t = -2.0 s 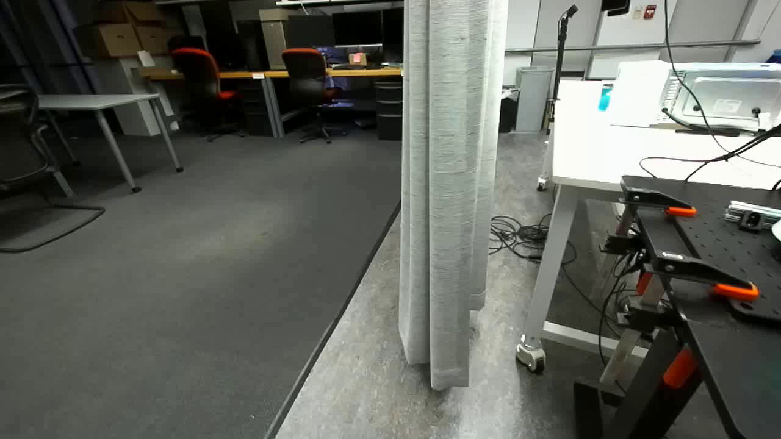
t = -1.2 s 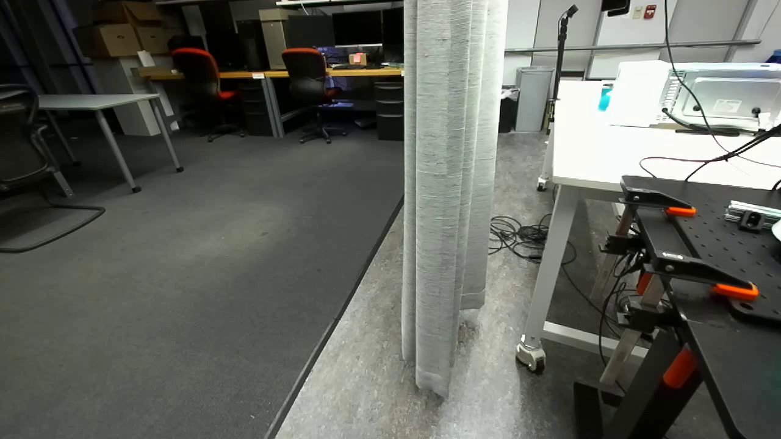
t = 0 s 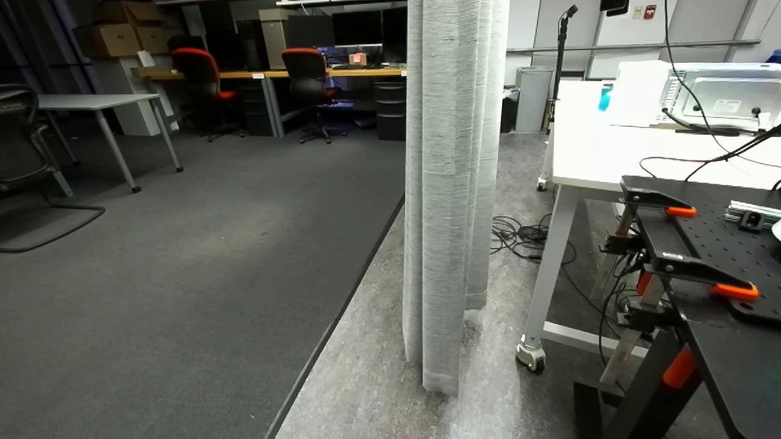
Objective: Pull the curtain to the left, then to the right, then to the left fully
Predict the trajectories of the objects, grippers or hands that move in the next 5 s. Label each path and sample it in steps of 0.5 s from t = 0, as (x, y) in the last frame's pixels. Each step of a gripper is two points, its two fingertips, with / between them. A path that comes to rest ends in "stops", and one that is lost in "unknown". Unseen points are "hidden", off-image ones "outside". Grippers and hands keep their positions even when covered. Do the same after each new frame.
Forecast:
light grey curtain: (451, 180) (451, 180) (451, 180) (450, 180) (451, 180) (451, 180) (451, 180) (449, 180) (447, 181) (445, 189) (430, 198)

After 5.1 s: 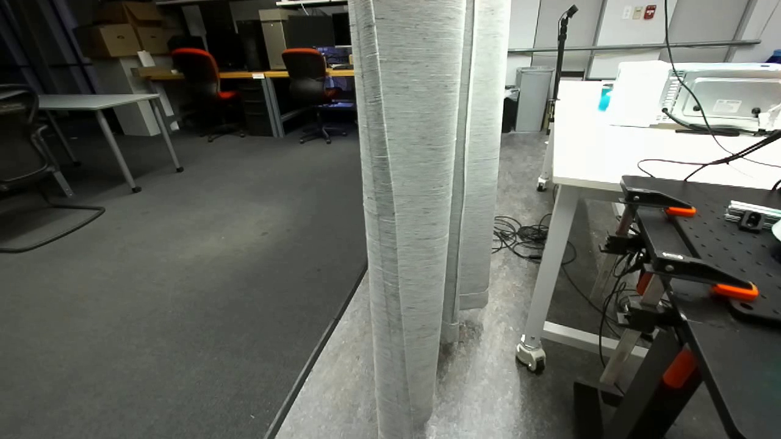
light grey curtain: (425, 200) (402, 202) (395, 200) (401, 201) (406, 202) (412, 204) (418, 205) (431, 203) stops

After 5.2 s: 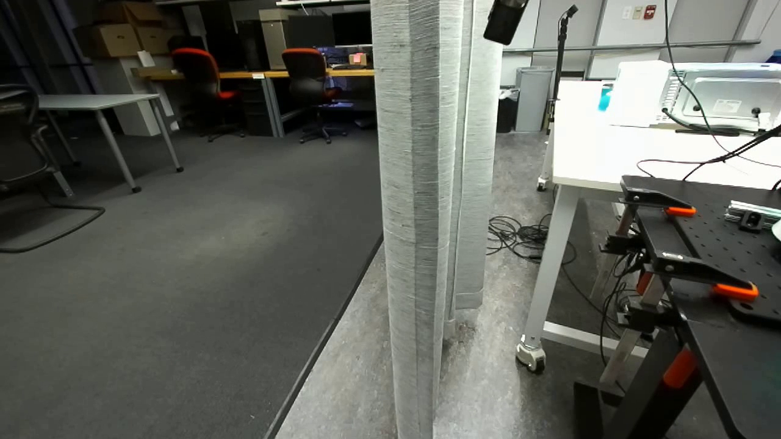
light grey curtain: (431, 202) (429, 202) (433, 202) (432, 202) (425, 200) (419, 199) (420, 195) (424, 191) (427, 187) (445, 178) (464, 169)

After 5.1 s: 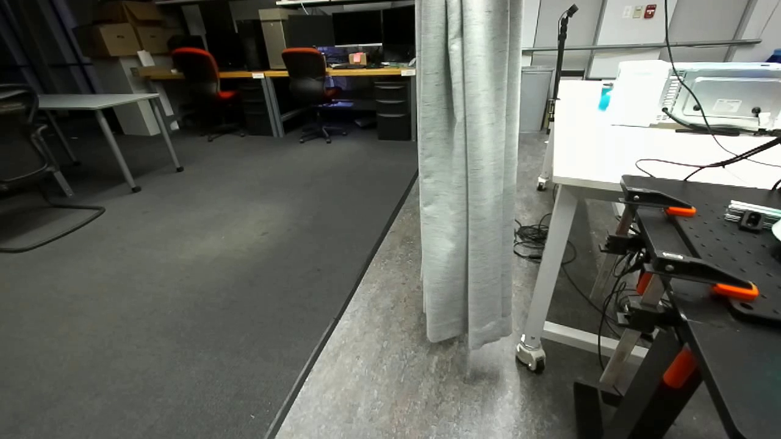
light grey curtain: (469, 167) (468, 156) (462, 155) (453, 159) (441, 165) (426, 165) (420, 168) (431, 171) (444, 174) stops

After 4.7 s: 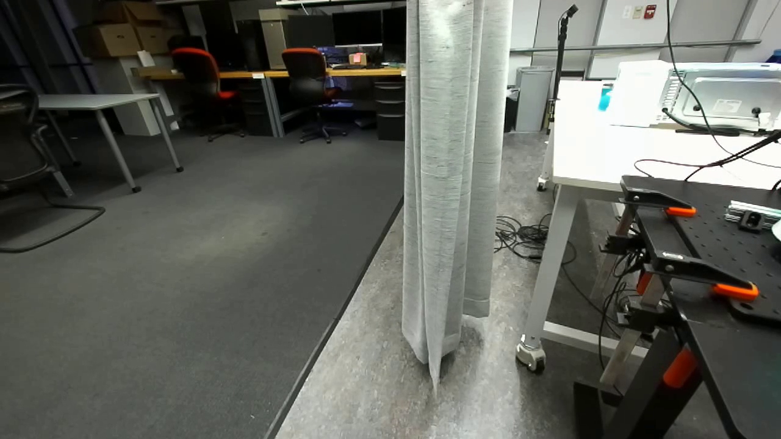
light grey curtain: (453, 173) (446, 181) (439, 188) (442, 192) (448, 190) stops
black robot gripper: outside outside (465, 34)/(494, 41) (482, 36)/(508, 41) (504, 34)/(527, 37) outside outside outside outside outside outside

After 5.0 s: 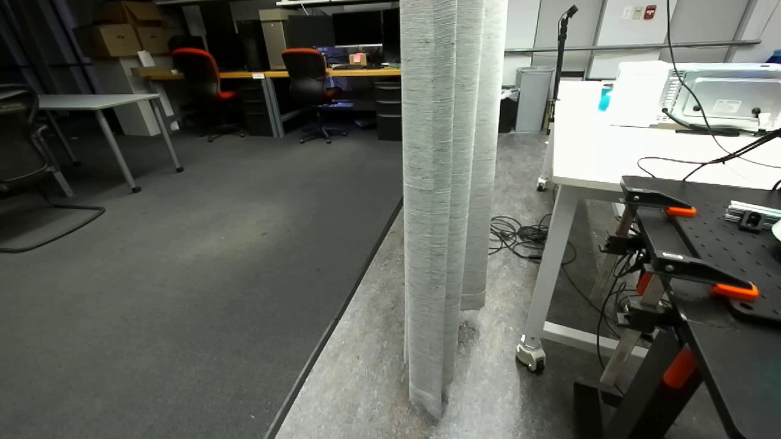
light grey curtain: (447, 188) (440, 188) (431, 187) (418, 185) (380, 192) (341, 199) (295, 205) (275, 209) (277, 217) (252, 218) (238, 218)

